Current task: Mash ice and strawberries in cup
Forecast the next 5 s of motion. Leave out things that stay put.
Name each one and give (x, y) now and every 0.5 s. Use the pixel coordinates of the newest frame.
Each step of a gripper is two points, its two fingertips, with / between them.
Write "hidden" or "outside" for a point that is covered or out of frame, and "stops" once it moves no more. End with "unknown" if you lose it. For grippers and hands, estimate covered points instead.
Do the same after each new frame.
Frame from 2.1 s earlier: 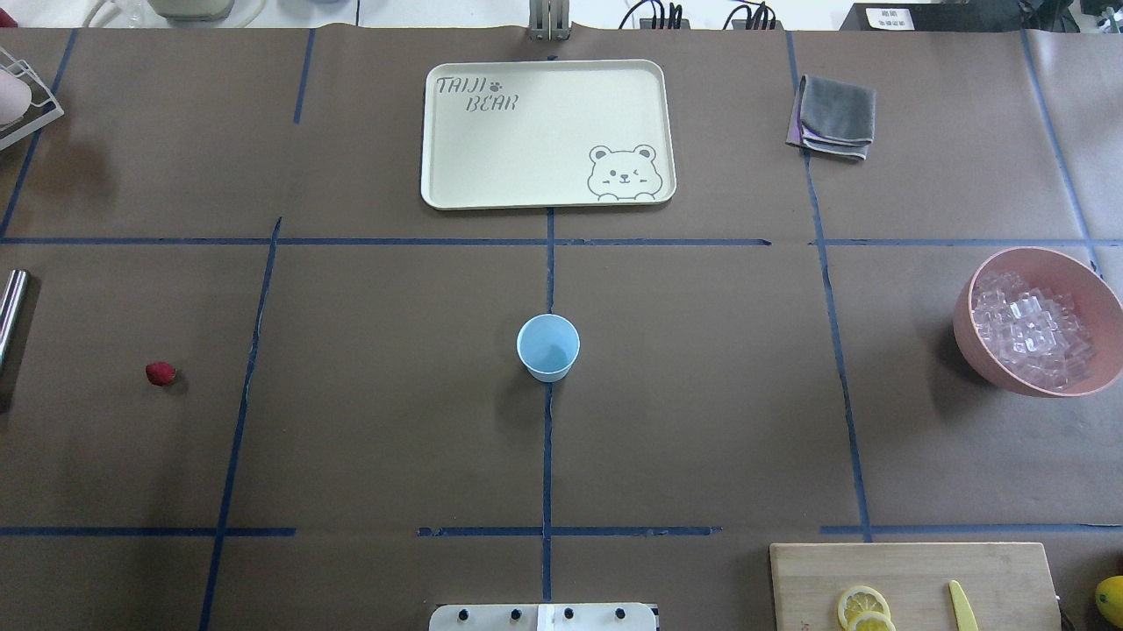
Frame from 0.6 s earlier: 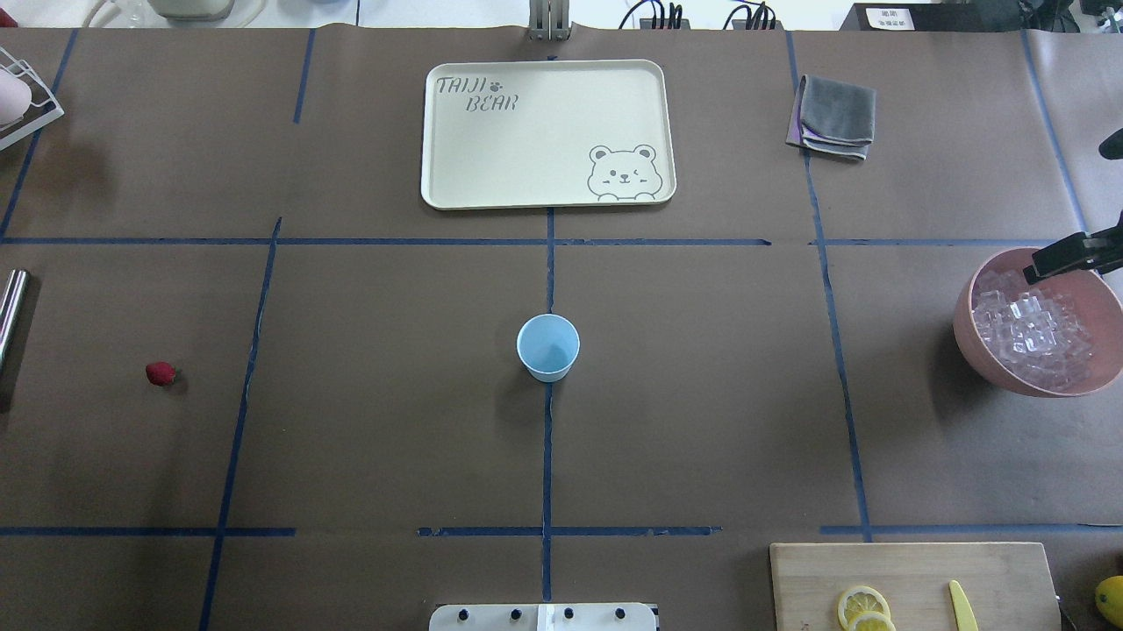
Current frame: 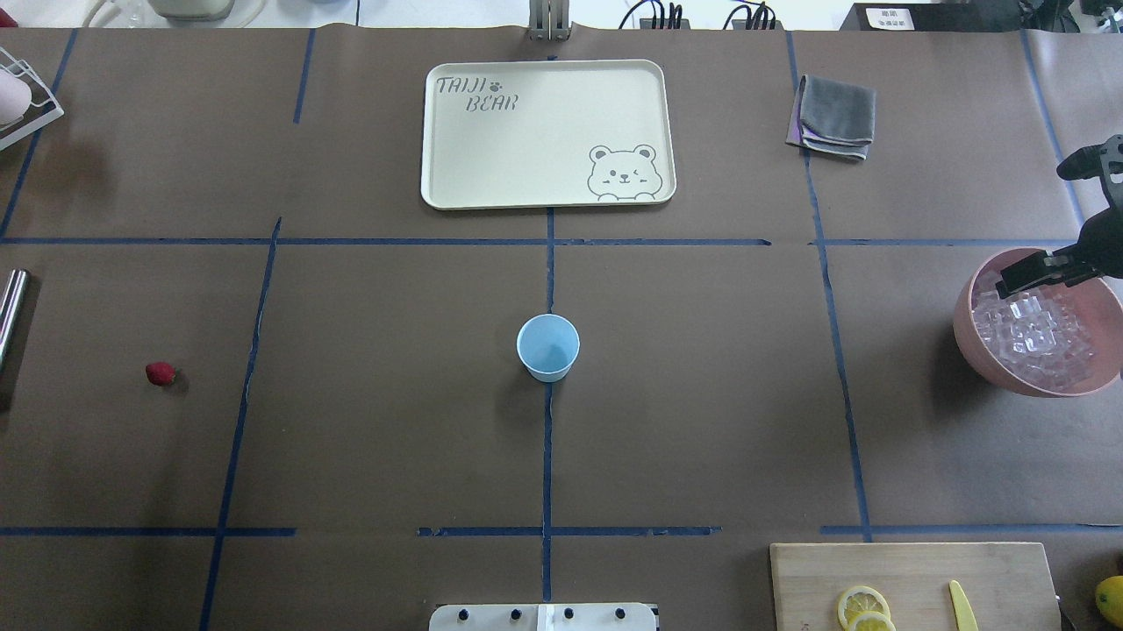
clear ice cube: (1019, 307) (1019, 307) (1014, 309) (1022, 284) (1017, 262) (881, 278) (744, 293) (609, 308) hidden hidden (556, 356)
robot's right gripper: (997, 296)/(1057, 285) (1000, 305)/(1053, 295) (1000, 307)/(1046, 298) (1010, 303)/(1028, 300) (1011, 250)/(1030, 247) (910, 194)/(928, 188) (749, 214)/(767, 208) (600, 301)/(621, 297) (539, 327)/(560, 325) (537, 328)/(559, 325) (510, 329)/(582, 320)

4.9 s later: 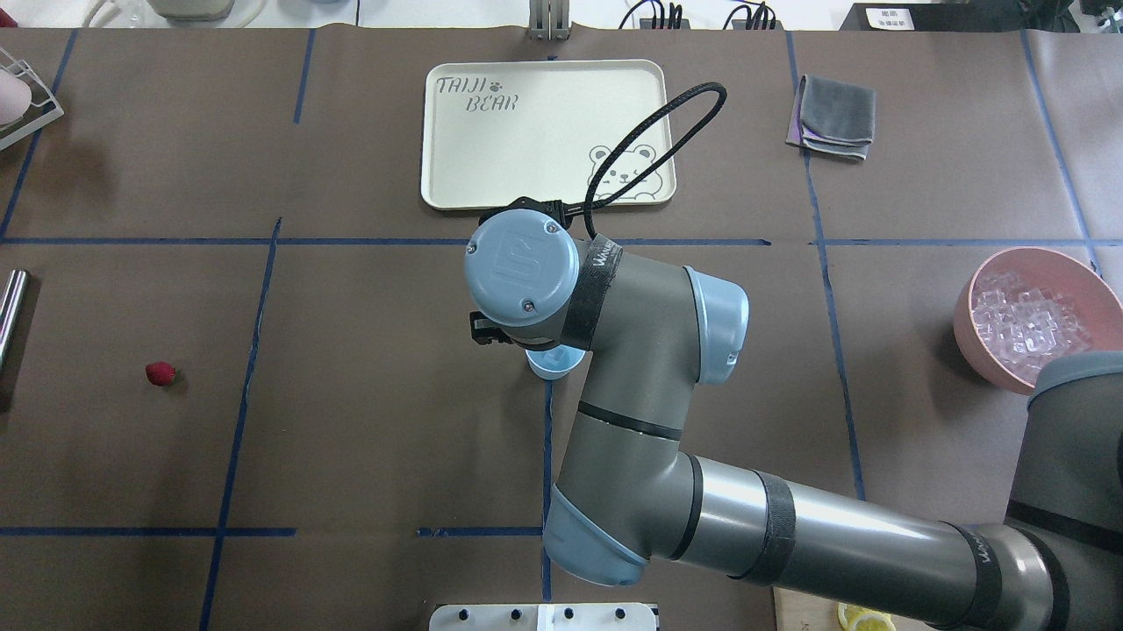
robot's right gripper: (514, 331)/(577, 323) (563, 279)/(636, 273) (794, 218)/(868, 206) (997, 257)/(1069, 247) (1040, 303)/(1108, 295) (1023, 327)/(1087, 317) (1020, 343)/(1075, 334) (1019, 350)/(1066, 342) (1030, 351)/(1049, 347) (1025, 342)/(1044, 339) (970, 292)/(988, 288)

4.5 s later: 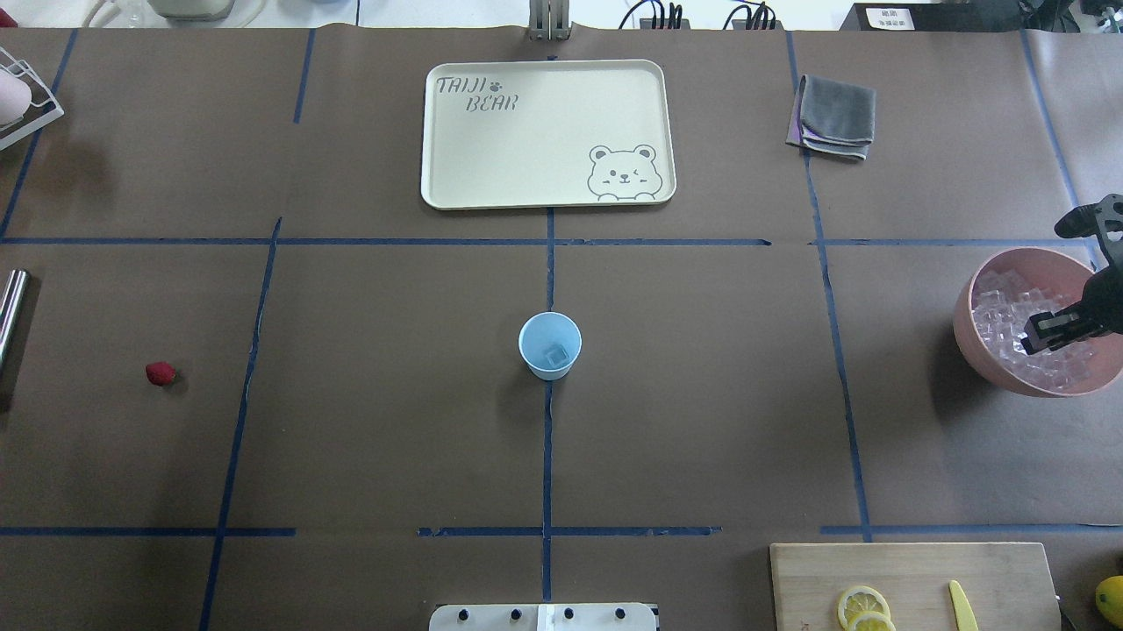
clear ice cube: (1027, 345) hidden hidden hidden hidden hidden (555, 344) stops
robot's right gripper: (1026, 343)/(1044, 340) (977, 295)/(995, 291) (766, 277)/(786, 275) (592, 315)/(613, 314) (555, 346)/(575, 346) (543, 348)/(566, 348) (525, 338)/(584, 338) (629, 254)/(701, 253) (886, 224)/(957, 208) (1024, 293)/(1087, 271) (1036, 314)/(1093, 296)

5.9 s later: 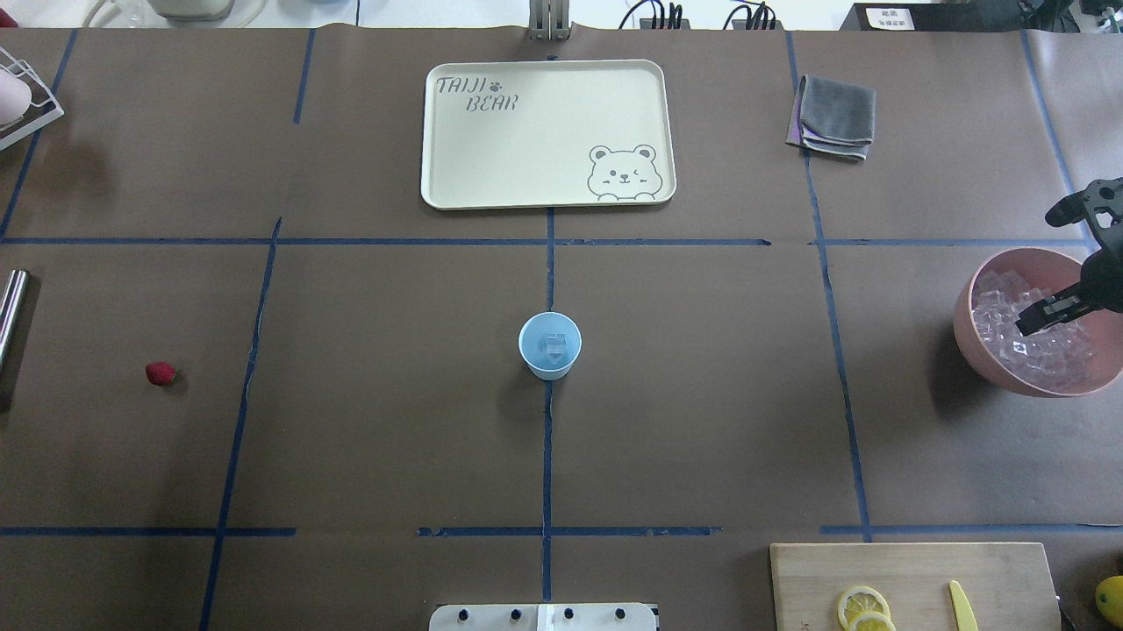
clear ice cube: (1028, 328) (1025, 321) (1005, 275) (854, 260) (621, 285) (533, 323) (545, 345) stops
robot's right gripper: (1021, 327)/(1057, 314) (1027, 321)/(1041, 315) (1007, 276)/(1023, 271) (805, 235)/(823, 234) (592, 282)/(609, 284) (522, 314)/(539, 317) (534, 328)/(553, 331) (518, 324)/(575, 331) (598, 227)/(671, 232) (844, 135)/(915, 124) (1120, 167)/outside

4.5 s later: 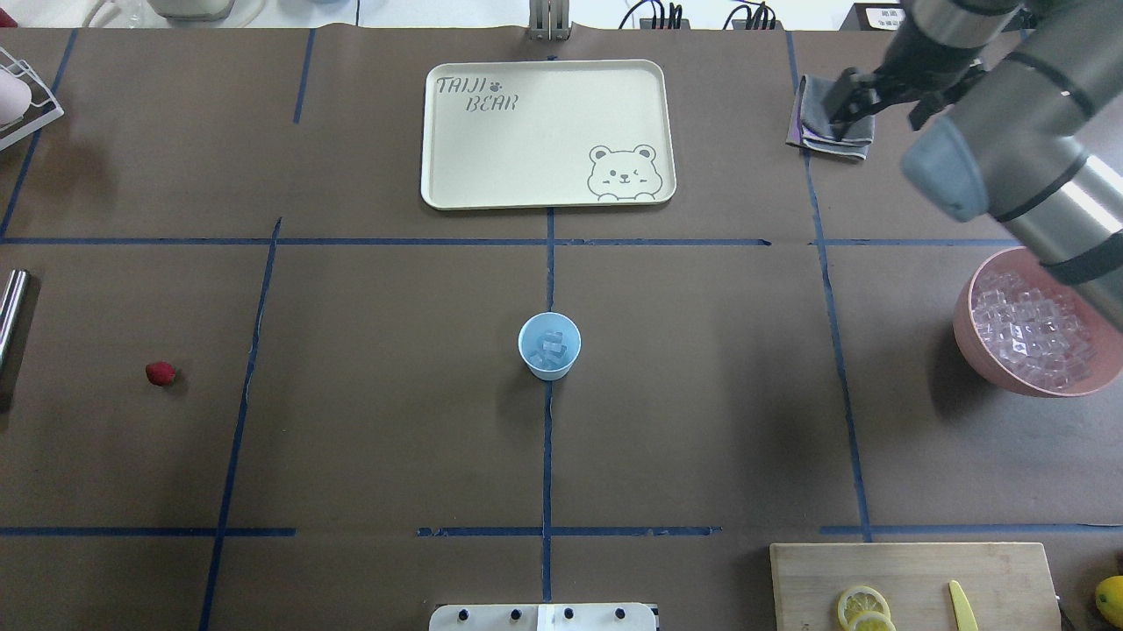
robot's left gripper: outside outside outside outside/(48, 242) (88, 304)/(155, 312) (108, 343)/(172, 351) (118, 362)/(180, 371) (126, 372)/(186, 382) (133, 373)/(186, 382) (135, 372)/(187, 381) (154, 375)/(176, 379)
robot's right gripper: (830, 137)/(901, 127) (1108, 163)/outside outside outside outside outside stops

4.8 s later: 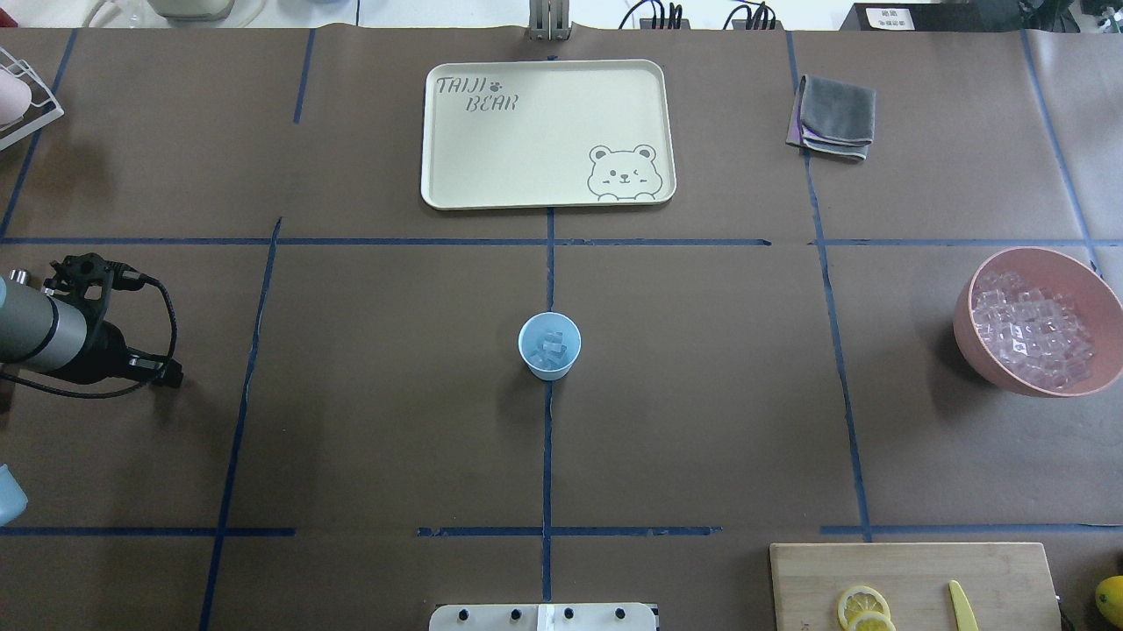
robot's left gripper: (141, 374)/(183, 380) (157, 372)/(178, 376) (201, 342)/(222, 346) (281, 288)/(304, 291) (399, 296)/(425, 296) (488, 326)/(514, 324) (534, 330)/(559, 328) (534, 333)/(573, 329) (489, 330)/(565, 327) (270, 237)/(343, 254) outside/(33, 206)

